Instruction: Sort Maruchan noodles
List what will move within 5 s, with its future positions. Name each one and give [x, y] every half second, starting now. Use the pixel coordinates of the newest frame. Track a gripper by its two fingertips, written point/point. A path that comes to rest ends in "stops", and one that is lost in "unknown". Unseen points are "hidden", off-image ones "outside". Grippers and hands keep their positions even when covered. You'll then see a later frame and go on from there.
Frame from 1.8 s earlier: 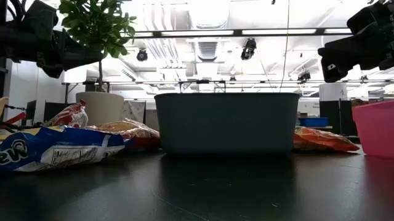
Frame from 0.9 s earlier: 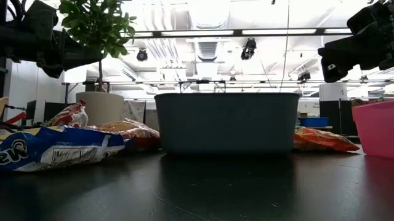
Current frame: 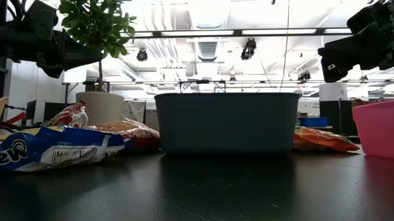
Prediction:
left gripper: [102, 57]/[101, 54] [102, 57]/[101, 54] [102, 57]/[101, 54] [102, 57]/[101, 54] [102, 57]/[101, 54] [102, 57]/[101, 54] [101, 57]/[101, 52] [98, 56]/[102, 48] [98, 39]/[103, 30] [98, 3]/[105, 0] [128, 38]/[135, 35]
right gripper: [318, 52]/[325, 45] [318, 52]/[325, 45] [318, 52]/[325, 45] [318, 52]/[325, 45] [318, 52]/[325, 45] [318, 52]/[325, 45] [317, 43]/[325, 35] [316, 31]/[324, 23] [318, 2]/[327, 0] [291, 13]/[291, 7] [278, 47]/[281, 44]

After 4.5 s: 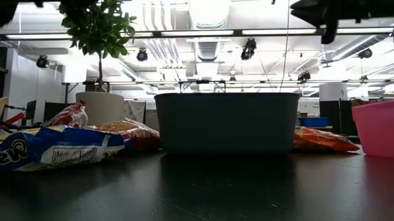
left gripper: [98, 3]/[105, 0] [128, 38]/[135, 35] [157, 73]/[166, 70] [186, 109]/[197, 105] [191, 112]/[202, 108] [197, 116]/[206, 110] [200, 117]/[209, 111] [199, 115]/[208, 110] [197, 117]/[206, 112] stops
right gripper: [291, 13]/[291, 7] [278, 47]/[281, 44] [265, 81]/[271, 81] [252, 115]/[261, 118] [246, 116]/[256, 119] [241, 116]/[250, 119] [236, 115]/[247, 119] [234, 112]/[248, 117] [233, 126]/[248, 131] [231, 131]/[246, 135] [231, 131]/[246, 135]

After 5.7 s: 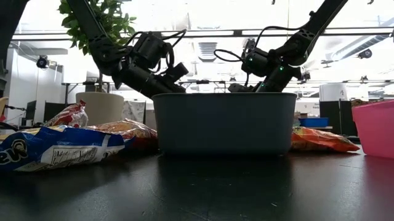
blue and yellow Maruchan noodle packet: hidden hidden hidden hidden hidden hidden hidden hidden [217, 99] [225, 83] [233, 66]
left gripper: [198, 112]/[205, 107] [193, 124]/[201, 120] [187, 134]/[194, 132] [183, 138]/[189, 136] [182, 139]/[188, 136] [182, 139]/[188, 136] [182, 139]/[188, 136] [194, 122]/[197, 120] [188, 79]/[190, 77] [186, 64]/[187, 61] [184, 49]/[185, 46]
right gripper: [231, 130]/[246, 134] [231, 130]/[246, 134] [231, 130]/[246, 134] [224, 128]/[234, 133] [217, 123]/[223, 126] [217, 123]/[220, 125] [216, 123]/[220, 125] [215, 112]/[219, 114] [214, 84]/[217, 86] [220, 67]/[225, 67] [226, 49]/[232, 48]

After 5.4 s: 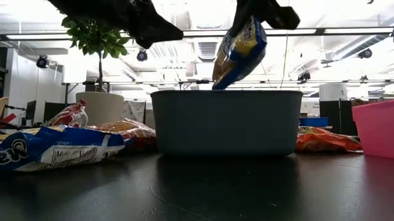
blue and yellow Maruchan noodle packet: [239, 52] [251, 64] [252, 87] [257, 96] hidden hidden hidden hidden hidden hidden hidden
left gripper: [182, 37]/[183, 33] [185, 32]/[185, 27] [179, 36]/[179, 31] [177, 37]/[178, 32] [175, 37]/[176, 32] [174, 42]/[174, 37] [171, 21]/[169, 13] [163, 13]/[162, 4] [178, 21]/[178, 13] [190, 25]/[192, 16] [195, 27]/[196, 18]
right gripper: [231, 36]/[238, 33] [241, 49]/[249, 46] [241, 72]/[248, 69] [245, 80]/[251, 78] [245, 76]/[254, 76] [243, 59]/[254, 63] [256, 60]/[262, 62] [257, 63]/[268, 64] [261, 70]/[271, 77] [259, 87]/[268, 97] [251, 102]/[259, 112]

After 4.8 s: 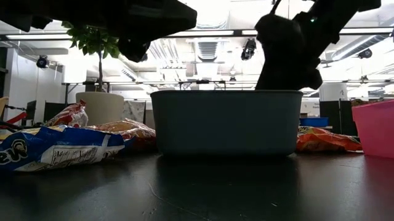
left gripper: [195, 23]/[196, 14] [195, 32]/[196, 25] [195, 42]/[196, 36] [197, 50]/[199, 44] [185, 64]/[188, 59] [164, 83]/[167, 81] [143, 103]/[147, 102] [138, 111]/[147, 112] [135, 118]/[146, 121] [134, 124]/[144, 126] [137, 126]/[143, 127]
right gripper: [251, 106]/[260, 117] [250, 96]/[257, 104] [249, 87]/[254, 91] [263, 83]/[267, 86] [266, 70]/[270, 72] [256, 47]/[258, 50] [245, 25]/[247, 28] [244, 37]/[246, 40] [243, 44]/[245, 47] stops

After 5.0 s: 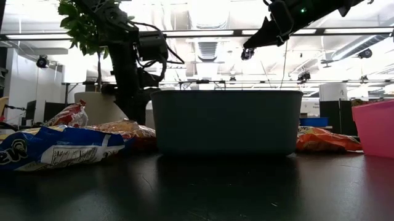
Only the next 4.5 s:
pale orange noodle packet: [135, 130] [141, 128] [142, 128] [142, 128] [142, 128] [142, 128] [143, 125] [146, 122] hidden hidden
left gripper: [137, 126]/[143, 127] [154, 122]/[159, 122] [157, 114]/[162, 114] [144, 120]/[156, 121] [138, 123]/[156, 125] [136, 124]/[156, 126] [140, 122]/[156, 123] [150, 115]/[158, 116] outside outside

